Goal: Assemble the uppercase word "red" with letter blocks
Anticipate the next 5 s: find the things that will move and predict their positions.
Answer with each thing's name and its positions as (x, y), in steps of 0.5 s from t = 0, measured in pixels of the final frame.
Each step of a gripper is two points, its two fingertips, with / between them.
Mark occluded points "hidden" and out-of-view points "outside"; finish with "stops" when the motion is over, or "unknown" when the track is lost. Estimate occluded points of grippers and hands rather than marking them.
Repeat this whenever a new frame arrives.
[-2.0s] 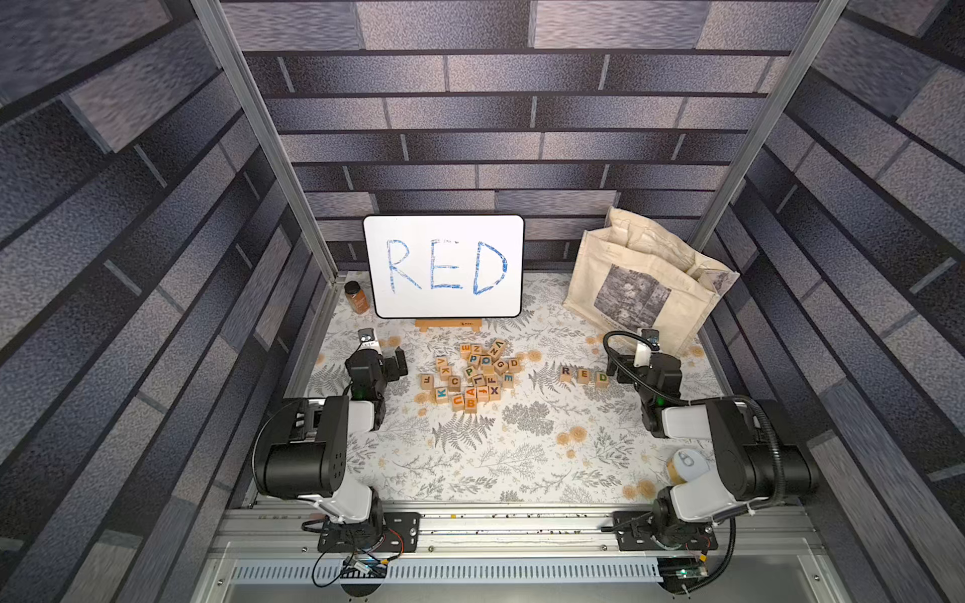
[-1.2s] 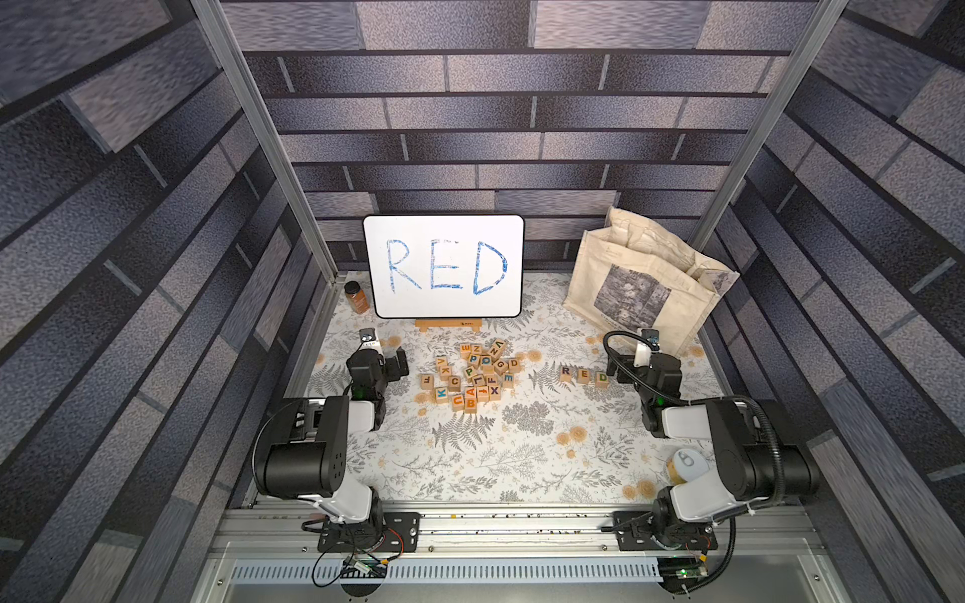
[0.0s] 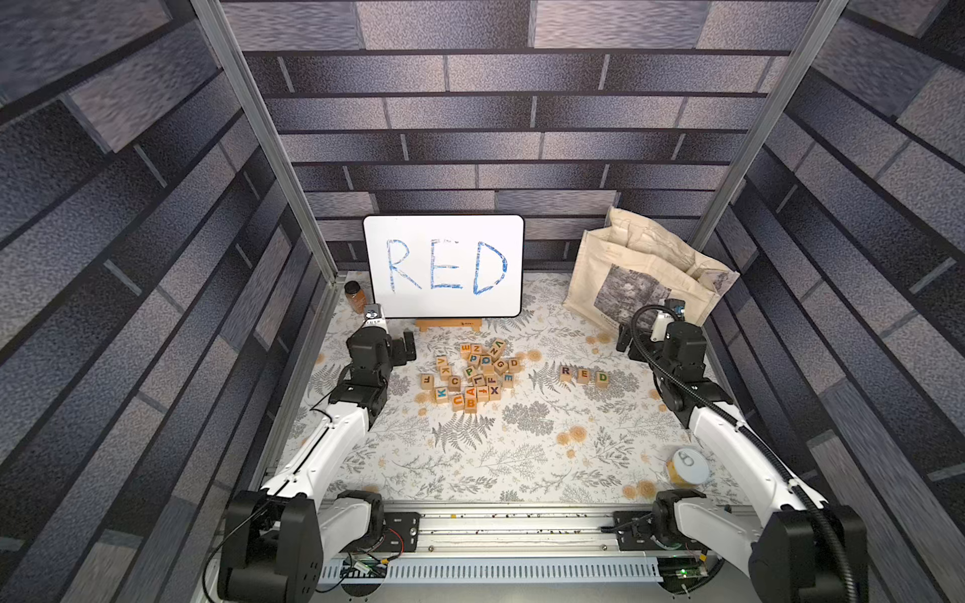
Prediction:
robot's left gripper: (367, 336)/(407, 331) (402, 344)/(442, 348) (424, 362)/(463, 367) (427, 377)/(465, 382) (439, 377)/(476, 383) (453, 373)/(488, 379) (455, 372)/(490, 379) (457, 370)/(492, 376) (454, 377)/(489, 383) (454, 391)/(489, 398) (449, 406)/(486, 416)
robot's right gripper: (620, 324)/(658, 332) (588, 331)/(625, 336) (552, 346)/(588, 348) (539, 355)/(575, 358) (541, 361)/(576, 363) (553, 366)/(576, 368) (556, 375)/(573, 377) (560, 377)/(571, 378) (554, 374)/(565, 376) (548, 394)/(559, 395) (536, 409)/(548, 411)

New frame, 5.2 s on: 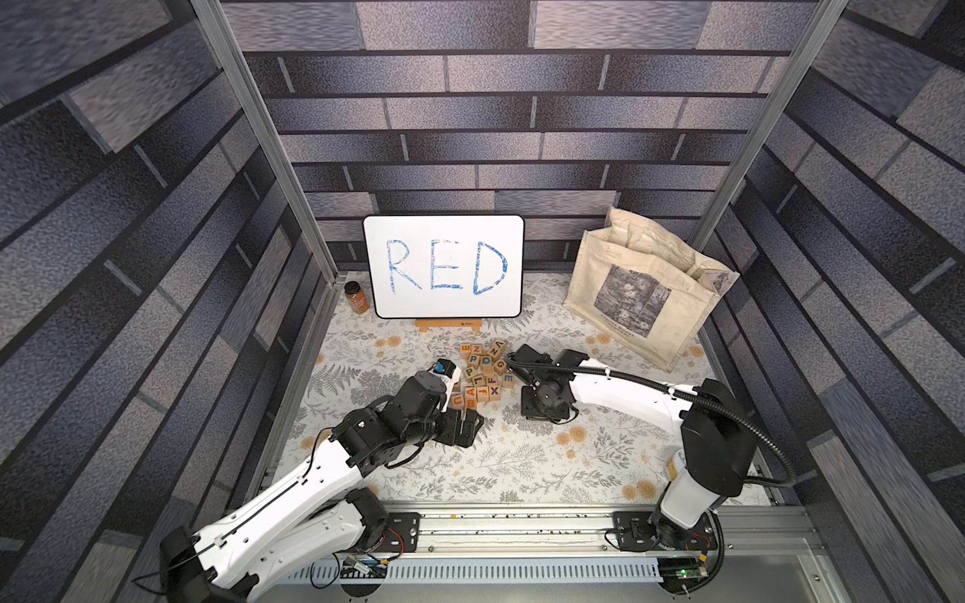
robot's left gripper: (445, 411)/(482, 422) (440, 422)/(478, 434) (434, 429)/(473, 440) (427, 434)/(465, 443) (425, 434)/(463, 443) (422, 426)/(461, 433) (418, 405)/(458, 407) (424, 388)/(464, 390) (425, 379)/(465, 378) (427, 374)/(466, 372) (430, 373)/(468, 371)
robot's right gripper: (531, 415)/(542, 416) (518, 430)/(530, 430) (511, 444)/(523, 444) (509, 450)/(522, 451) (507, 451)/(525, 452) (503, 450)/(534, 450) (499, 415)/(540, 420) (498, 378)/(537, 384) (495, 359)/(532, 362) (501, 358)/(531, 359) (502, 364)/(526, 366)

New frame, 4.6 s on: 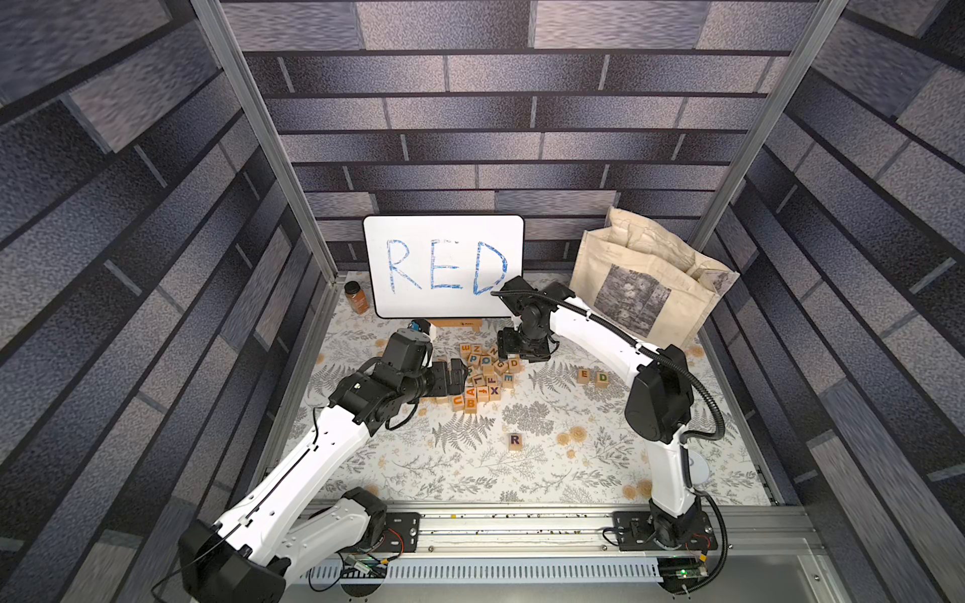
wooden block with teal E: (508, 378) (508, 378) (511, 378) (515, 378) (519, 380) hidden hidden hidden hidden hidden (546, 442)
robot's left gripper: (428, 373)/(466, 371) (430, 374)/(468, 371) (433, 378)/(470, 375) (434, 380)/(471, 376) (436, 381)/(472, 378) (442, 385)/(478, 384) (454, 398)/(488, 399) (459, 410)/(493, 414) (461, 420)/(495, 425) stops
robot's right gripper: (501, 359)/(530, 360) (503, 369)/(527, 370) (501, 376)/(521, 378) (506, 379)/(519, 381) (515, 382)/(525, 382) (524, 386)/(534, 383) (532, 400)/(541, 395) (538, 418)/(546, 412) (539, 441)/(546, 433) (542, 450)/(554, 437) (526, 441)/(554, 416)

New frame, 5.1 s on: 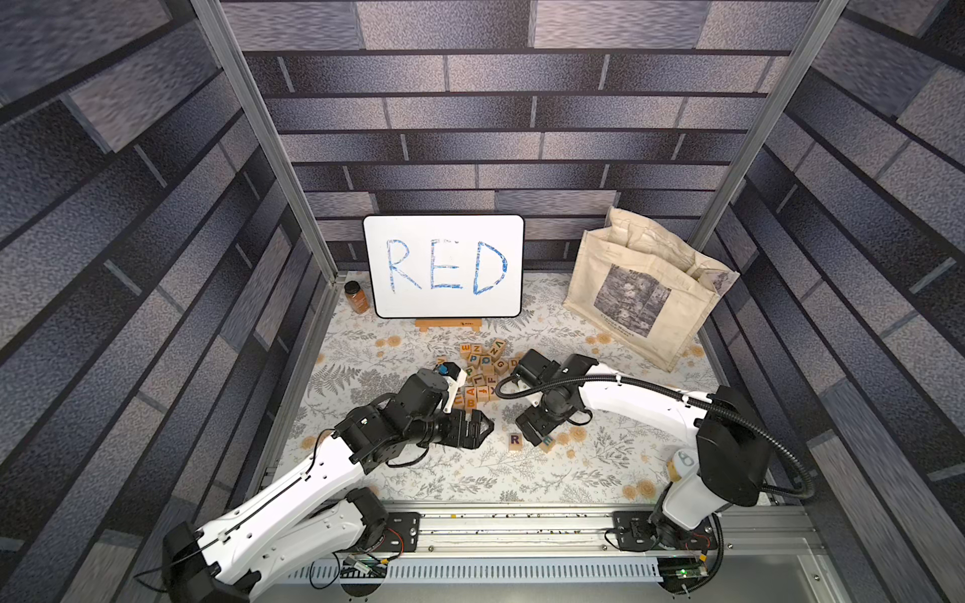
robot's right gripper: (526, 438)/(555, 414) (524, 426)/(562, 416) (527, 420)/(566, 434) (532, 428)/(567, 450) (536, 431)/(558, 448) (539, 437)/(554, 449) (544, 439)/(555, 445) (541, 439)/(552, 443) (532, 427)/(544, 428) (529, 436)/(541, 435) (530, 444)/(541, 443)

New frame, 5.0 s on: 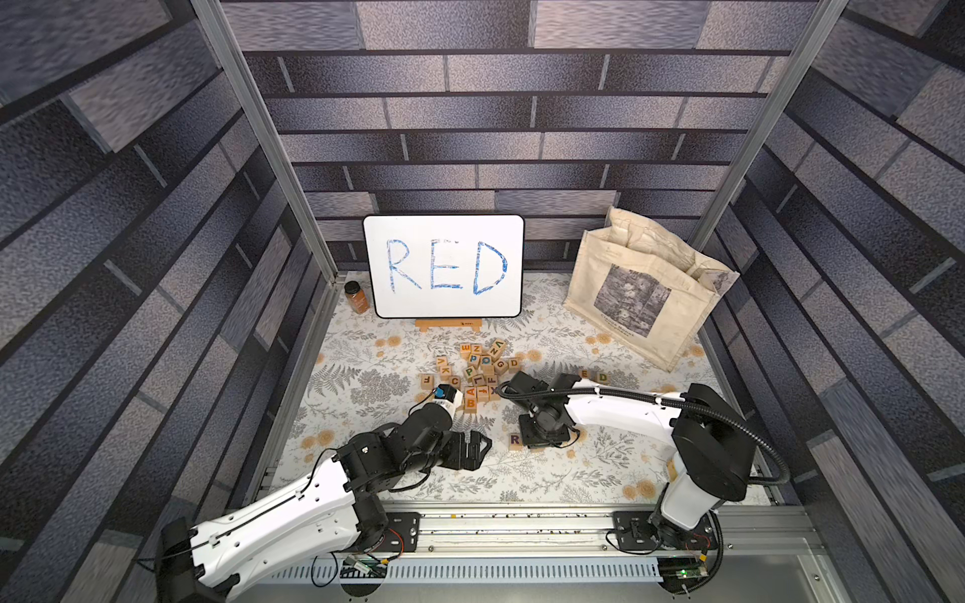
robot's left gripper: (455, 439)/(490, 445) (454, 439)/(490, 444) (453, 439)/(489, 444) (451, 440)/(487, 445) (450, 440)/(486, 446) (450, 440)/(486, 445) (450, 439)/(485, 444) (445, 429)/(481, 430) (447, 413)/(483, 412) (453, 400)/(489, 399) (455, 398)/(491, 396)
robot's right gripper: (530, 444)/(541, 443) (532, 447)/(543, 447) (530, 446)/(541, 446) (525, 443)/(537, 443) (524, 443)/(541, 442) (524, 432)/(541, 432) (524, 405)/(545, 404) (511, 386)/(549, 384) (511, 374)/(547, 373) (514, 370)/(548, 369) (510, 363)/(543, 364)

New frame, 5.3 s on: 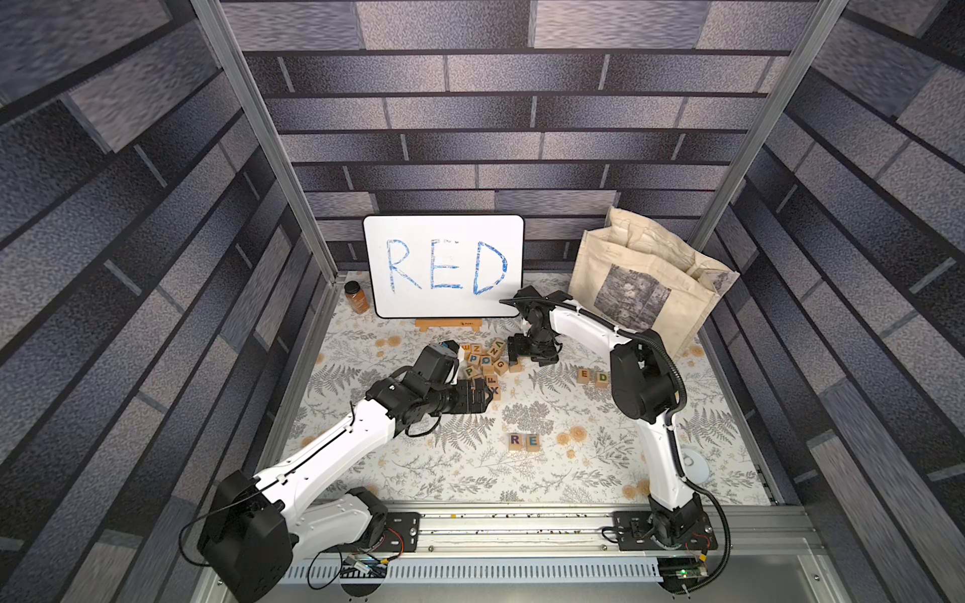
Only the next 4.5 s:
wooden block with letter D: (516, 363) (520, 362) (522, 362) (522, 362) (523, 362) (525, 361) (527, 360) (528, 360) (530, 363) (538, 371)
robot's right gripper: (512, 363)/(541, 364) (518, 360)/(539, 361) (519, 357)/(541, 360) (519, 360)/(538, 362) (523, 359)/(532, 360) (523, 359)/(535, 360) (519, 359)/(539, 360) (521, 366)/(536, 365) (524, 363)/(534, 362) (533, 376)/(543, 375)

